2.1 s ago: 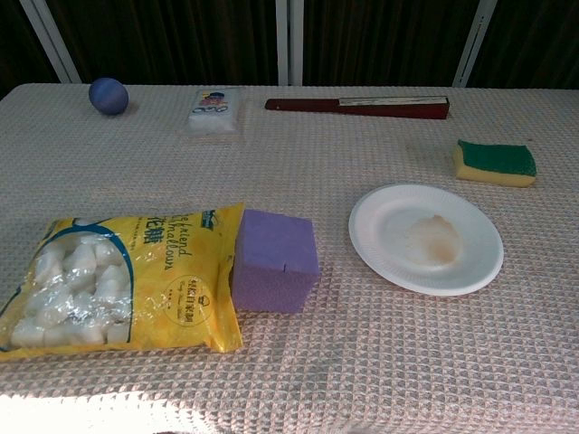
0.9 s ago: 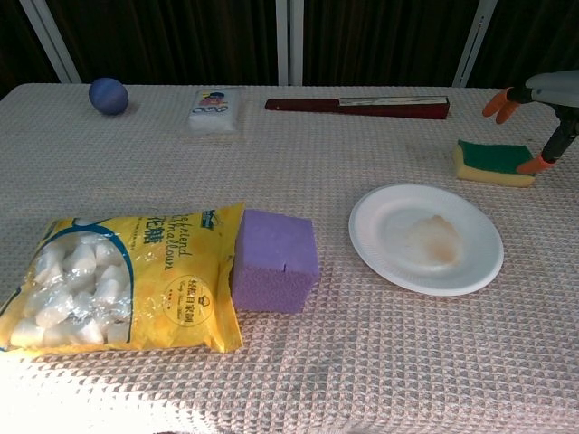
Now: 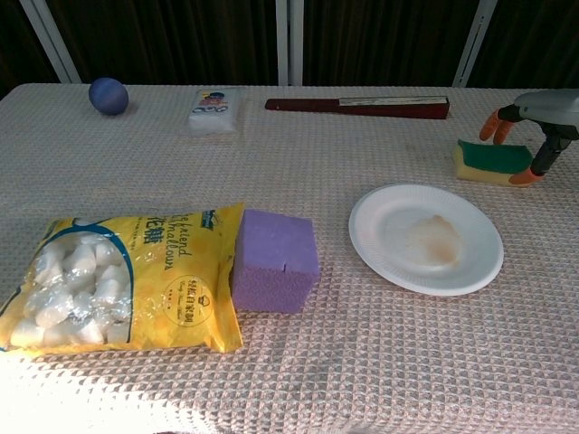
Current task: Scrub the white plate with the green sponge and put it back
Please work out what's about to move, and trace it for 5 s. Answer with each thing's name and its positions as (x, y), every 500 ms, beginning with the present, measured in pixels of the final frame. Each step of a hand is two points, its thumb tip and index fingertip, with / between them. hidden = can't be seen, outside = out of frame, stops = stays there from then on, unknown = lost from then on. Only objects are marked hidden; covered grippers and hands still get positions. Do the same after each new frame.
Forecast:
green and yellow sponge: (495, 164) (497, 160) (502, 134) (487, 175) (449, 201) (430, 205) (428, 222) (433, 232) (430, 216) (430, 225) (436, 206)
white paper plate: (426, 240) (426, 240) (426, 240) (422, 240) (412, 244) (402, 249) stops
five-fingered robot hand: (511, 180)/(497, 143) (509, 172)/(501, 145) (518, 147)/(504, 118) (510, 180)/(479, 160) (472, 203)/(438, 188) (452, 205)/(417, 190) (449, 217)/(411, 206) (455, 225)/(414, 216) (453, 210)/(412, 200) (453, 218)/(411, 209) (459, 200)/(417, 189)

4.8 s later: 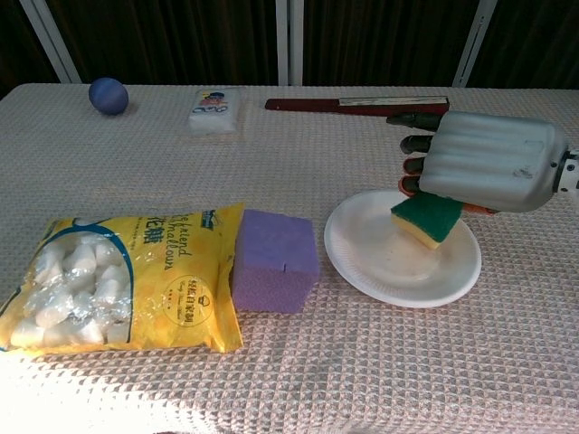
green and yellow sponge: (434, 212) (438, 197) (440, 198) (435, 202) (441, 189) (421, 200) (417, 225) (437, 218) (444, 223) (451, 217) (438, 202)
white paper plate: (403, 249) (403, 249) (403, 248) (406, 243) (411, 238) (413, 237) stops
five-fingered robot hand: (459, 205)/(415, 194) (461, 191)/(420, 180) (460, 192)/(420, 182) (455, 195)/(415, 186) (461, 183)/(421, 174) (442, 194)/(400, 184) (437, 218)/(394, 209) (458, 212)/(414, 203) (464, 217)/(420, 208) (471, 212)/(429, 203) (457, 195)/(414, 187)

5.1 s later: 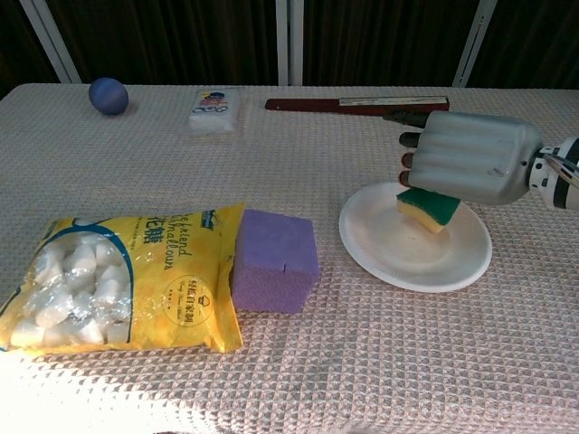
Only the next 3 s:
green and yellow sponge: (435, 201) (437, 220) (444, 187) (442, 159) (437, 131) (423, 146) (423, 146)
five-fingered robot hand: (455, 193)/(412, 185) (456, 214)/(413, 207) (463, 181)/(422, 174) (461, 159)/(423, 145) (457, 140)/(423, 106) (461, 147)/(407, 87) outside

